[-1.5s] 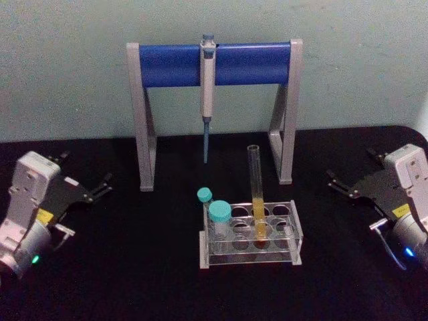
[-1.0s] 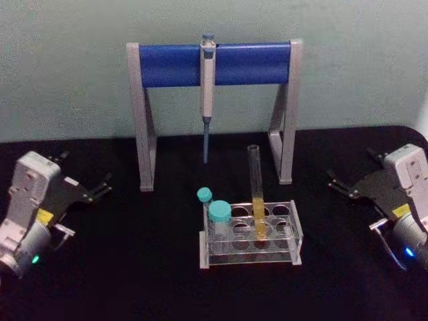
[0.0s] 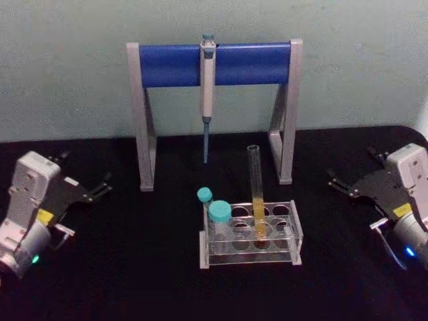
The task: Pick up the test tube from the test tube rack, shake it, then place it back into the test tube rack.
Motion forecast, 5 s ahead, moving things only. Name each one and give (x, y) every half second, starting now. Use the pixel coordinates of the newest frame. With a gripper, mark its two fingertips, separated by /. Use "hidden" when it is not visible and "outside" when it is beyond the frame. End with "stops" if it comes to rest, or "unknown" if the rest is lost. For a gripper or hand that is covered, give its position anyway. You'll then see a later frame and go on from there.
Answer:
robot's right gripper: (332, 170)/(370, 149) (322, 162)/(360, 140) (284, 166)/(316, 140) (258, 176)/(286, 150) (246, 174)/(273, 150) (241, 175)/(267, 151) (241, 175)/(266, 152) (242, 174)/(265, 153) (247, 168)/(260, 157) (251, 166)/(258, 160) (251, 166)/(258, 160)

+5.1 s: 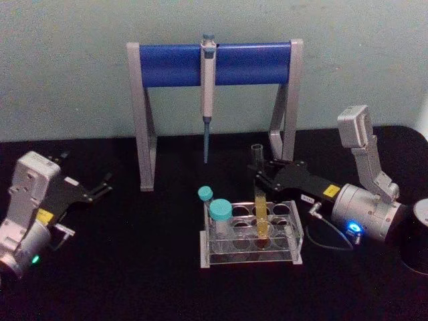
glass test tube with yellow liquid: (260, 191) (265, 176) (269, 161) (271, 149) (262, 160) (275, 179) (298, 171) (288, 143) (274, 155) (291, 170) (298, 154)
robot's right gripper: (251, 166)/(258, 160) (252, 157)/(258, 151) (261, 134)/(268, 127) (270, 123)/(277, 117) (252, 132)/(258, 125) (264, 165)/(269, 155) (302, 150)/(309, 142) (287, 117)/(295, 110) (263, 126)/(269, 118) (294, 150)/(300, 142) (295, 125)/(303, 118)

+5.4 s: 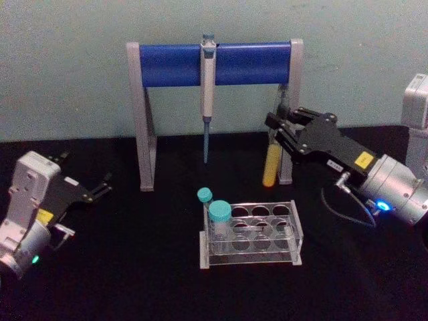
glass test tube with yellow liquid: (276, 138) (283, 162) (305, 159) (293, 141) (274, 146) (279, 156) (277, 159) (270, 167) (266, 174) (262, 179) (260, 184)
robot's right gripper: (272, 114)/(280, 107) (277, 132)/(282, 126) (303, 136)/(310, 129) (291, 114)/(300, 107) (267, 117)/(274, 110) (282, 129)/(288, 122) (272, 134)/(278, 127) (265, 142)/(271, 136) (261, 149)/(267, 143) (257, 155)/(263, 149) (253, 161)/(259, 154)

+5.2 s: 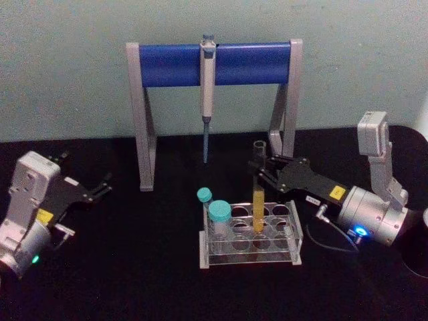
robot's right gripper: (252, 162)/(258, 156) (250, 167)/(255, 160) (249, 169)/(255, 163) (248, 171)/(254, 164) (248, 171)/(255, 163) (242, 176)/(259, 157) (239, 180)/(263, 154) (261, 142)/(289, 118) (301, 147)/(338, 132) (303, 171)/(339, 158) (303, 170)/(339, 157)

